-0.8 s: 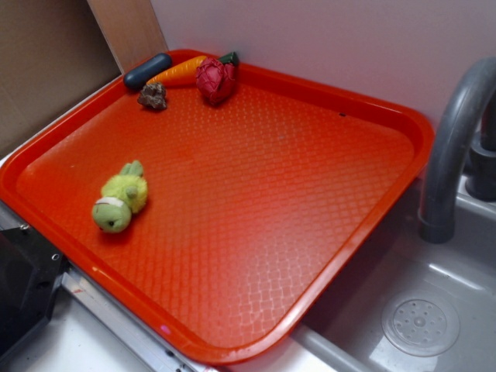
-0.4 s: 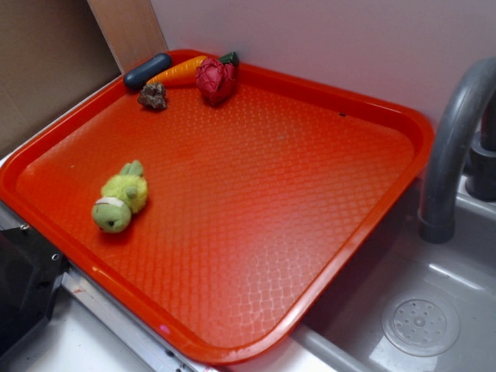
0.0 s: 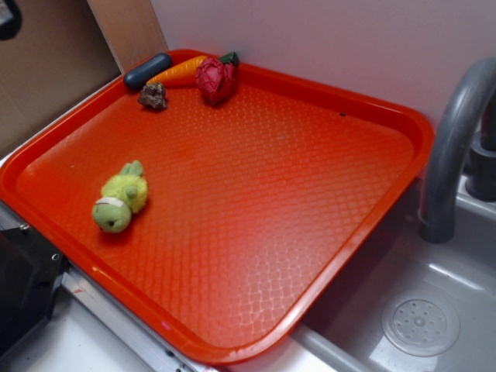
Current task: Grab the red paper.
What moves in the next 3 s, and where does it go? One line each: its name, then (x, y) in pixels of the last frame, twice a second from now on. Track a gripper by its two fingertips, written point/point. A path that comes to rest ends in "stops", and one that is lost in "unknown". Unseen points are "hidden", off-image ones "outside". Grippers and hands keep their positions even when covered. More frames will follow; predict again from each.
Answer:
crumpled red paper: (215, 81) (215, 81) (215, 81) (215, 81) (210, 76) (196, 65) (182, 53)
robot's right gripper: outside/(16, 13) (75, 36)/(118, 29) (146, 43)/(186, 33) (180, 56)/(217, 49) (201, 68)/(238, 65) (213, 76)/(242, 78) (183, 43)/(211, 47)

